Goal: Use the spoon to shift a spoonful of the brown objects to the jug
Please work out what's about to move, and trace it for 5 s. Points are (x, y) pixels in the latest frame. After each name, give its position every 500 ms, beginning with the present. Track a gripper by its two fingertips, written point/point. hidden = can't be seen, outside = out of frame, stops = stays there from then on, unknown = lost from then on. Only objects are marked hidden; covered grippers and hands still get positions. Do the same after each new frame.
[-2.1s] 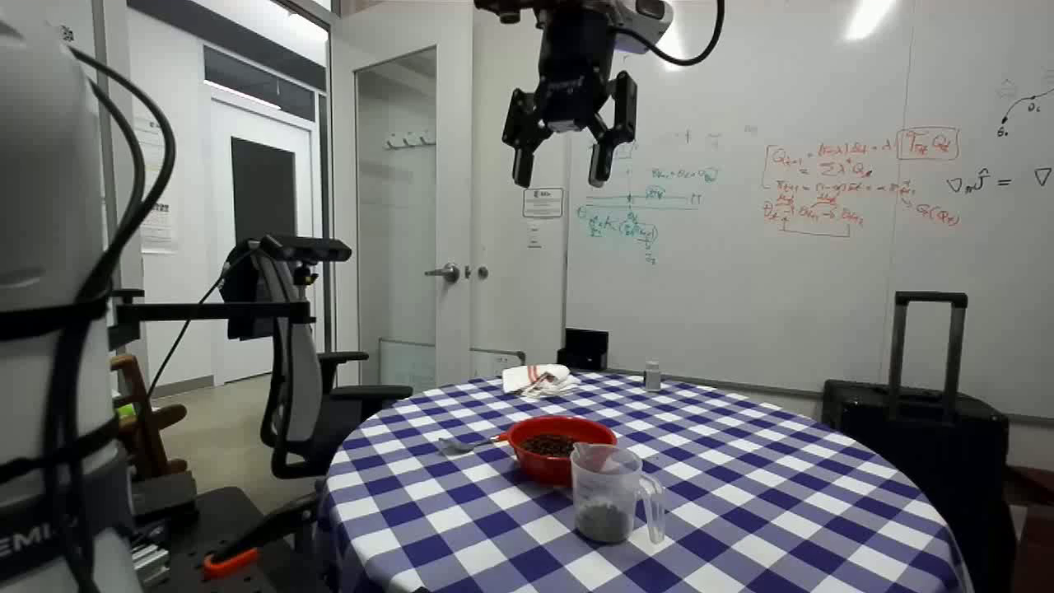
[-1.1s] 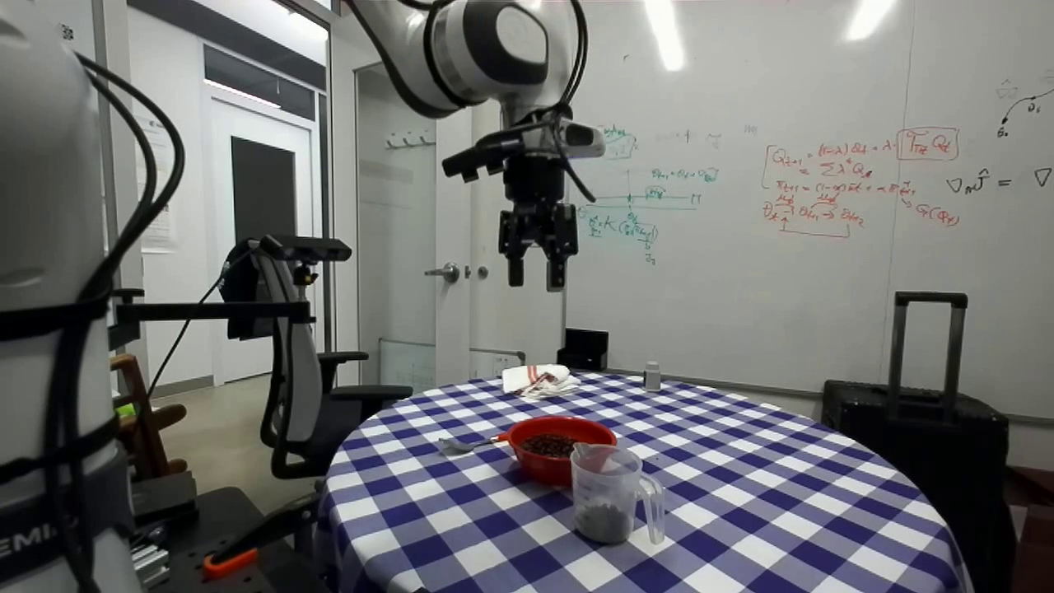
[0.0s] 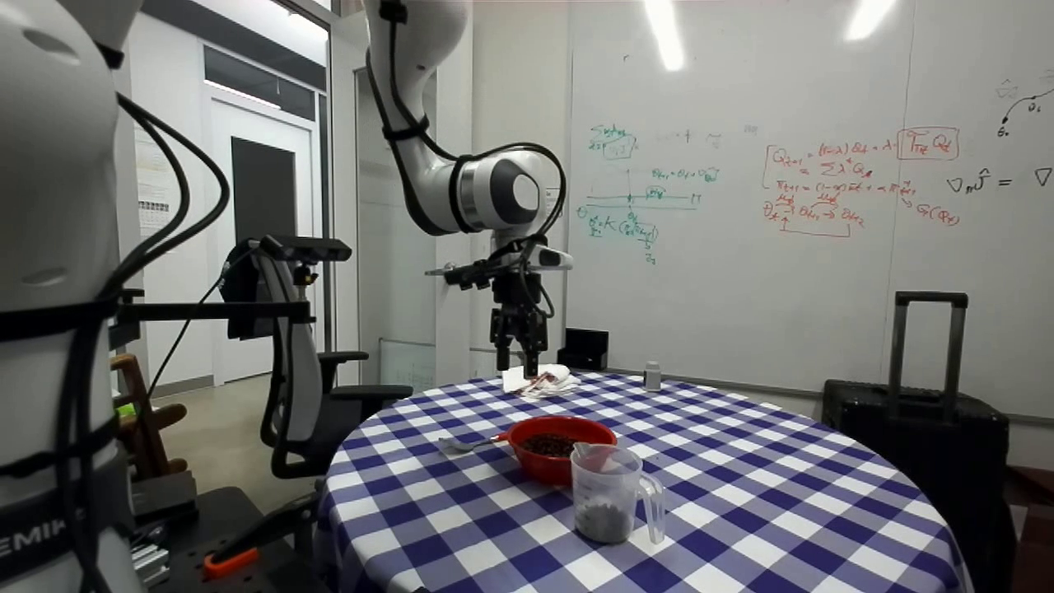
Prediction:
metal spoon with red handle: (487, 440) (487, 440) (487, 440) (487, 440) (487, 439) (489, 436) (494, 425) (505, 393) (540, 382) (579, 397) (610, 422)
gripper: (530, 378)/(504, 370) (538, 391)/(515, 380) (538, 414)/(517, 402) (539, 432)/(520, 419) (537, 436)/(529, 430) (537, 434)/(533, 431) (546, 424)/(541, 421) (553, 386)/(547, 383) (583, 360)/(577, 357) (637, 376)/(630, 374) (665, 382)/(658, 381)

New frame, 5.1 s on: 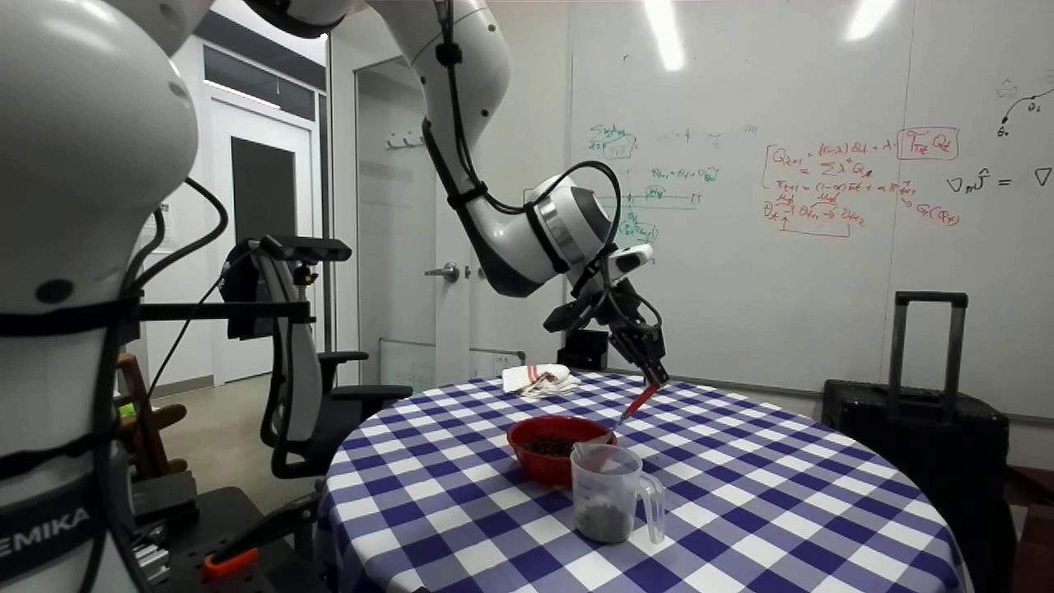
metal spoon with red handle: (614, 425) (599, 435) (588, 437) (591, 438) (595, 440) (597, 441) (595, 441) (592, 434) (603, 420) (620, 406) (640, 419)
spoonful of brown beans: (555, 448) (555, 448) (555, 448) (556, 449) (557, 450) (558, 448) (557, 447) (557, 442) (567, 430) (582, 416) (598, 431)
gripper: (663, 383)/(656, 383) (644, 397)/(639, 396) (633, 400)/(628, 399) (631, 403)/(626, 401) (643, 407)/(639, 405) (653, 408)/(649, 406) (651, 417)/(646, 414) (654, 408)/(649, 405) (660, 392)/(654, 390) (681, 381)/(675, 379) (709, 401)/(703, 398)

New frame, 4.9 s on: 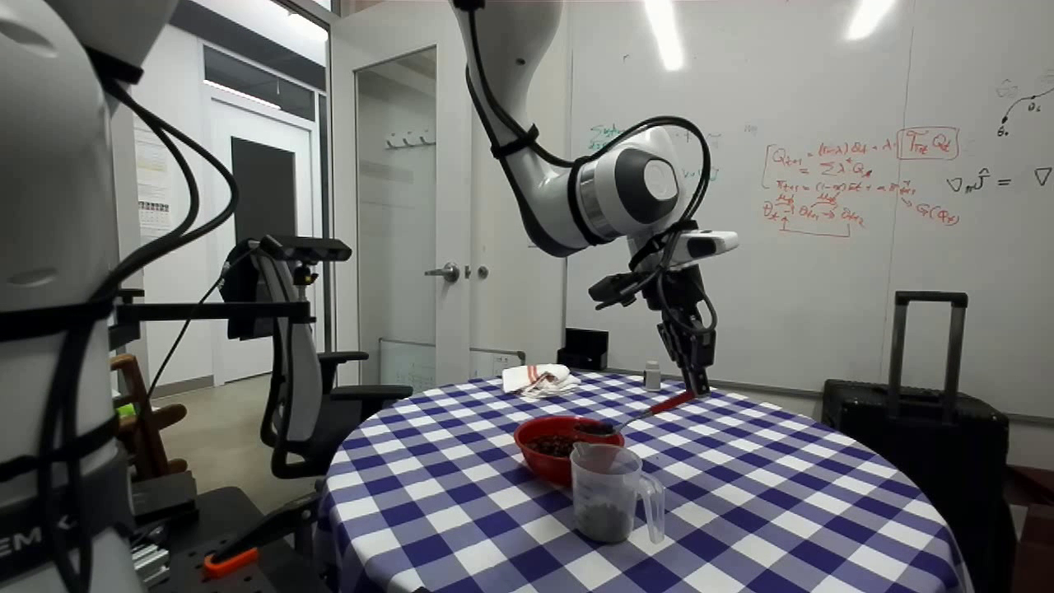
metal spoon with red handle: (636, 417) (652, 427) (662, 443) (678, 448) (669, 425) (667, 420) (670, 422) (675, 426) (669, 424) (644, 416) (595, 403)
spoonful of brown beans: (595, 428) (608, 438) (614, 453) (627, 462) (621, 441) (621, 439) (624, 447) (629, 458) (624, 467) (611, 497) (604, 511)
gripper: (702, 396)/(696, 393) (727, 406)/(720, 402) (740, 422)/(733, 418) (765, 426)/(758, 422) (753, 395)/(747, 392) (743, 378)/(738, 375) (734, 379)/(730, 376) (742, 374)/(737, 372) (726, 357)/(723, 356) (713, 346)/(711, 345) (678, 355)/(674, 352)

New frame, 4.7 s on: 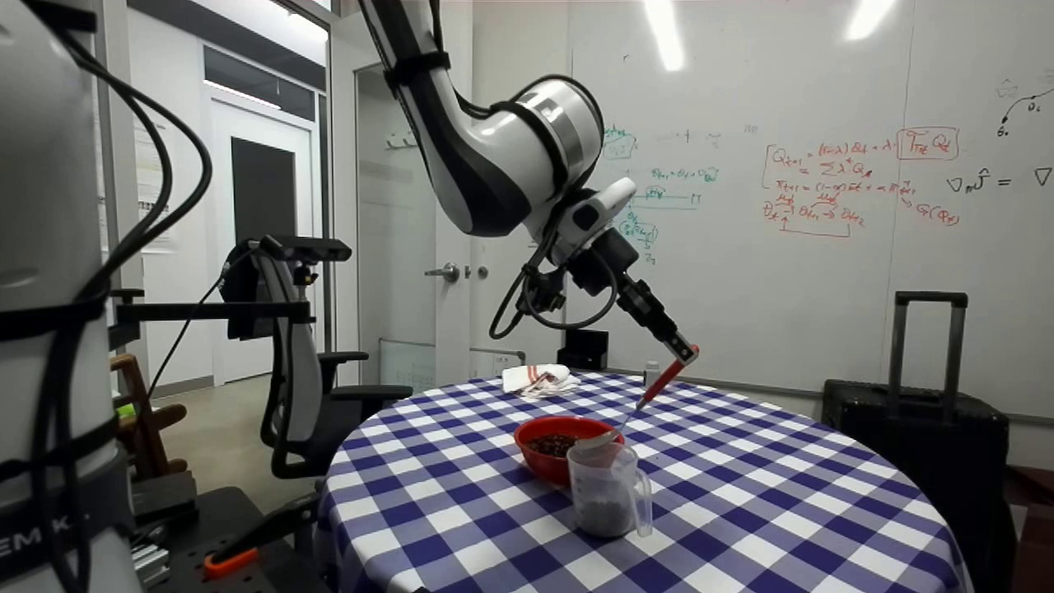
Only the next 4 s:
metal spoon with red handle: (632, 412) (563, 395) (493, 378) (448, 379) (453, 414) (456, 440) stops
gripper: (690, 358)/(688, 356) (654, 358)/(650, 355) (545, 357)/(541, 354) (501, 350)/(496, 348) (510, 398)/(504, 396) (503, 430)/(498, 427) (505, 441)/(498, 437) (515, 433)/(495, 423) (504, 388)/(476, 372)

